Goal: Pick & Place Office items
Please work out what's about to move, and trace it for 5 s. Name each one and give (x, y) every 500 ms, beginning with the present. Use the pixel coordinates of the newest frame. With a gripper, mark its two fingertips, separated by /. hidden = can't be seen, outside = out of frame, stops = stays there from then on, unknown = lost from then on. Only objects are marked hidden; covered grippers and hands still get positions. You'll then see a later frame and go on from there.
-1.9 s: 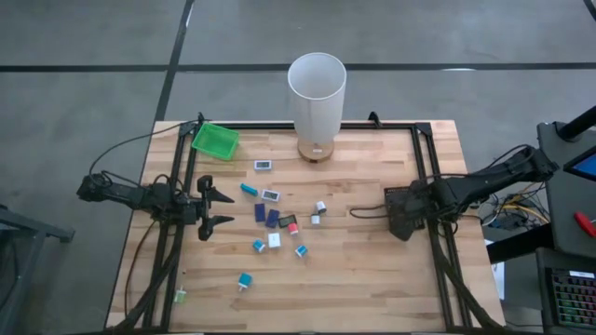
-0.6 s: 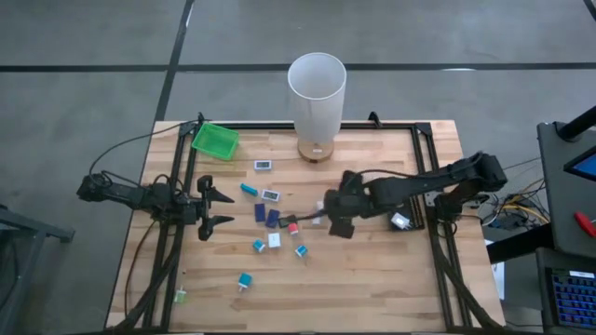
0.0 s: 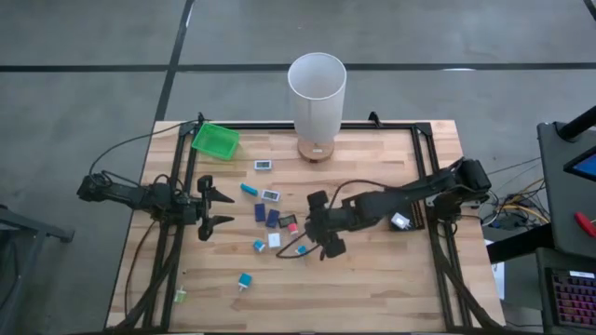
robot's right gripper: (312, 234)/(307, 220) (308, 250)/(301, 237) (305, 256)/(297, 244) (304, 258)/(297, 246) (304, 258)/(298, 249) (305, 258)/(298, 247) (307, 259)/(301, 249) (306, 259)/(301, 250) (305, 258)/(301, 251) (311, 247)/(309, 239) (343, 219)/(346, 211)

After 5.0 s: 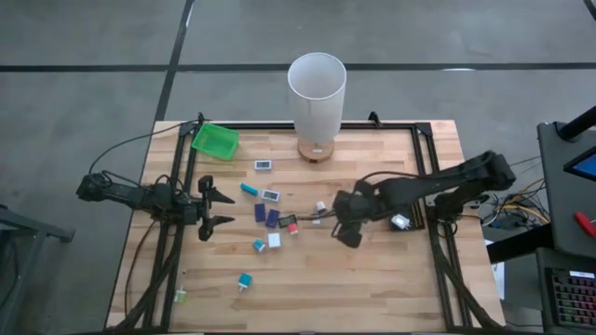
robot's right gripper: (343, 219)/(346, 211) (369, 207)/(375, 201) (390, 204)/(398, 203) (393, 201)/(401, 201) (391, 203)/(399, 204) (390, 204)/(400, 204) (386, 199)/(396, 199) (368, 186)/(377, 185) (349, 187)/(358, 183) (323, 199)/(331, 192) (313, 206)/(321, 197)

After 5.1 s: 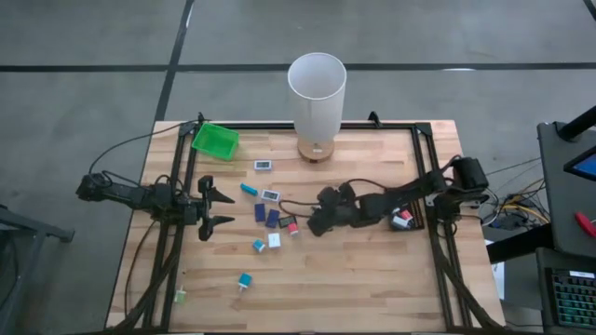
robot's right gripper: (312, 207)/(321, 199) (315, 207)/(324, 199) (315, 208)/(324, 201) (317, 210)/(325, 205) (318, 209)/(324, 205) (324, 205)/(329, 201) (353, 201)/(359, 198) (388, 196)/(396, 195) (396, 203)/(404, 202) (392, 202)/(402, 201) (390, 202)/(400, 201)

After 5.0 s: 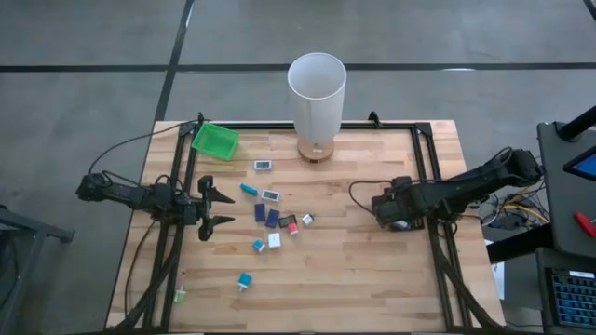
small white cube charger: (308, 220) (308, 220) (308, 220) (308, 220) (308, 220) (308, 220) (308, 220) (308, 221) (312, 219) (332, 209) (352, 198)
robot's right gripper: (390, 202)/(400, 201) (378, 197)/(389, 194) (342, 194)/(349, 185) (327, 220)/(327, 208) (314, 220)/(313, 208) (308, 227)/(305, 214) (304, 230)/(301, 216) (305, 228)/(303, 218) (304, 227)/(303, 219) (308, 215)/(308, 207) (338, 200)/(340, 192)

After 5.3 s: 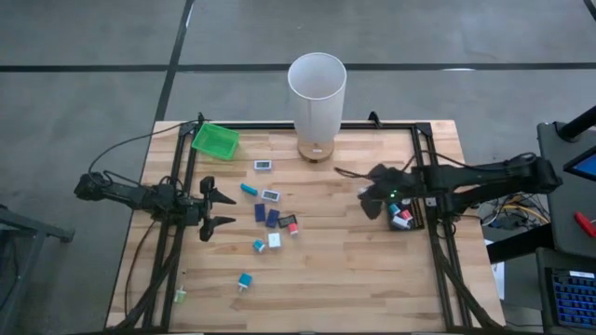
small white cube charger: (364, 192) (385, 189) hidden hidden hidden hidden (401, 205) stops
robot's right gripper: (360, 197)/(364, 192) (386, 198)/(393, 196) (394, 202)/(403, 200) (396, 205)/(404, 203) (394, 204)/(405, 201) (392, 201)/(404, 199) (368, 185)/(378, 180) (334, 189)/(343, 182) (319, 207)/(327, 199) (307, 223)/(315, 213) (292, 233)/(302, 224)

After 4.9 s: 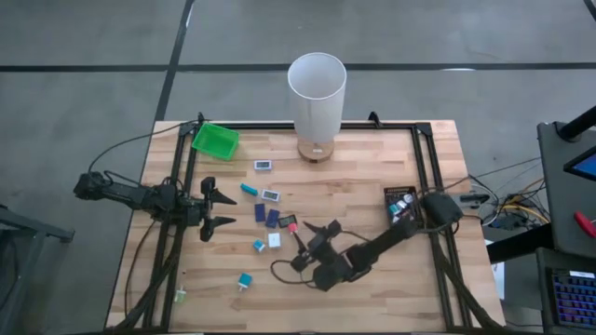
pink and white charger: (292, 229) (292, 229) (292, 229) (293, 228) (295, 226) (295, 226) (296, 228) (301, 228) hidden hidden (399, 198)
robot's right gripper: (294, 230)/(304, 221) (289, 236)/(298, 227) (289, 232)/(298, 224) (288, 227)/(298, 220) (290, 227)/(298, 220) (291, 226)/(297, 222) (291, 229)/(296, 224) (312, 226)/(318, 222) (358, 209)/(366, 206) (393, 203)/(402, 201) (402, 212)/(411, 212)

